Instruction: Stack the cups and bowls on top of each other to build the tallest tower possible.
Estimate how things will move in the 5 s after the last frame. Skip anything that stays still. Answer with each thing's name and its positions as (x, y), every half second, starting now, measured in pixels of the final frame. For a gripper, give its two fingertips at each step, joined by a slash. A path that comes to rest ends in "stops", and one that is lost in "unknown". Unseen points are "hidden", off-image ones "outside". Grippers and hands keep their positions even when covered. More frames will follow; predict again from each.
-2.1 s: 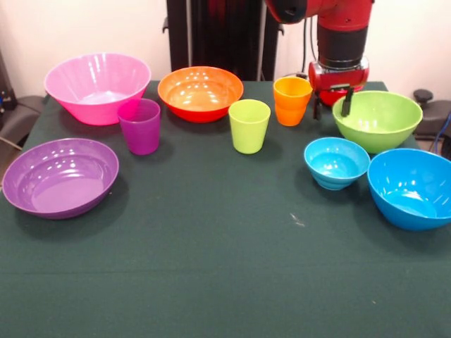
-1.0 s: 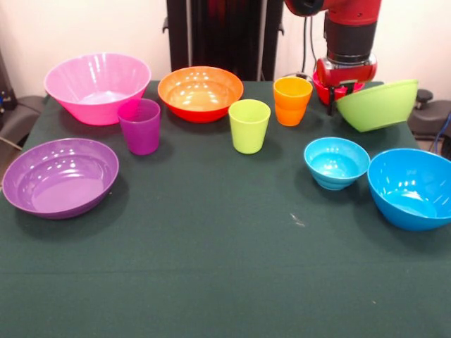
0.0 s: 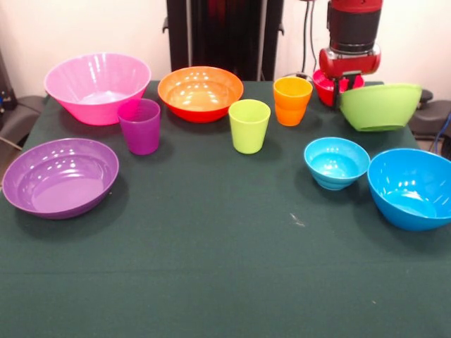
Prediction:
green bowl: (380, 106) (378, 111) (370, 114) (368, 115) (367, 110) (365, 100) (366, 94) (367, 92) (362, 91) (347, 91) (343, 98)
gripper: (344, 108)/(342, 108) (344, 105)/(344, 105) (330, 105)/(330, 105) (326, 104)/(326, 104) (331, 100)/(331, 100) (328, 87)/(328, 87) (329, 79)/(329, 79) (329, 77)/(329, 77) (324, 77)/(324, 77) (311, 74)/(311, 74) (306, 77)/(306, 77)

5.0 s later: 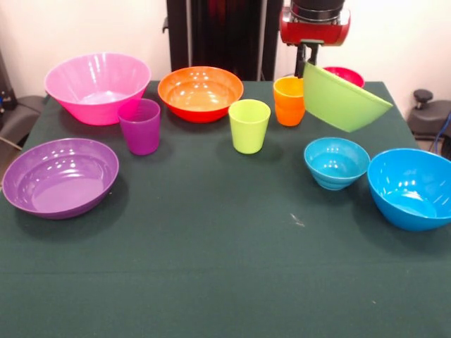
green bowl: (343, 99) (347, 101) (353, 101) (348, 109) (344, 121) (338, 135) (328, 140) (306, 141) (290, 143) (281, 146) (277, 157)
gripper: (306, 78)/(306, 78) (309, 79)/(309, 79) (312, 80)/(312, 80) (306, 87)/(306, 87) (300, 102)/(300, 102) (293, 119)/(293, 119) (280, 126)/(280, 126) (260, 126)/(260, 126) (244, 129)/(244, 129) (238, 130)/(238, 130) (234, 142)/(234, 142)

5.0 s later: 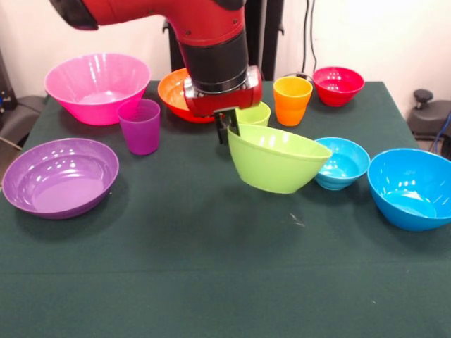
green bowl: (277, 157) (265, 170) (268, 175) (269, 185) (264, 201) (255, 205) (250, 208) (247, 213) (245, 217) (247, 231) (248, 234)
gripper: (234, 142)/(234, 142) (222, 157)/(222, 157) (225, 163)/(225, 163) (225, 174)/(225, 174) (219, 192)/(219, 192) (210, 208)/(210, 208) (207, 212)/(207, 212) (204, 213)/(204, 213) (201, 212)/(200, 213) (215, 206)/(189, 217) (207, 202)/(181, 213)

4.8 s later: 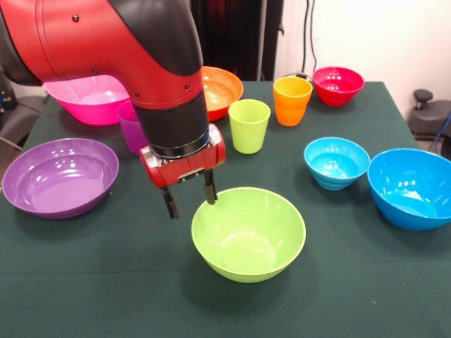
gripper: (211, 204)/(185, 214) (202, 201)/(175, 211) (199, 186)/(172, 196) (210, 162)/(186, 173) (219, 152)/(196, 163) (233, 133)/(213, 144) (232, 120)/(211, 131) (228, 120)/(208, 131) (223, 128)/(201, 139) (206, 144)/(182, 154) (185, 147)/(160, 156)

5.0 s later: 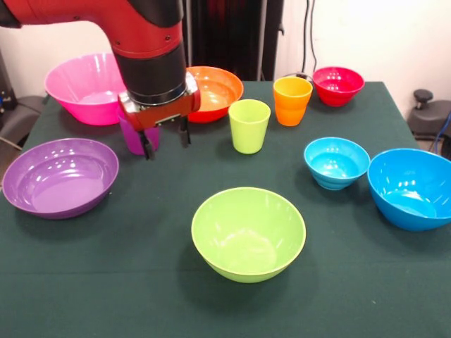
gripper: (186, 147)/(161, 157) (173, 137)/(147, 146) (150, 121)/(122, 129) (141, 118)/(113, 125) (143, 123)/(115, 130) (132, 148)/(103, 155) (125, 170)/(96, 179) (128, 168)/(99, 177) (125, 161)/(95, 170) (115, 165)/(83, 172) (106, 164)/(74, 168)

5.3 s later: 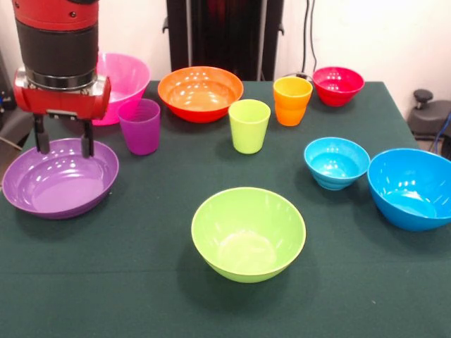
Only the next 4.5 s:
gripper: (87, 157)/(56, 154) (72, 149)/(43, 142) (71, 141)/(42, 134) (75, 140)/(47, 133) (78, 139)/(50, 132) (84, 142)/(57, 135) (97, 150)/(70, 143) (107, 164)/(81, 158) (121, 172)/(96, 166) (138, 170)/(114, 166)

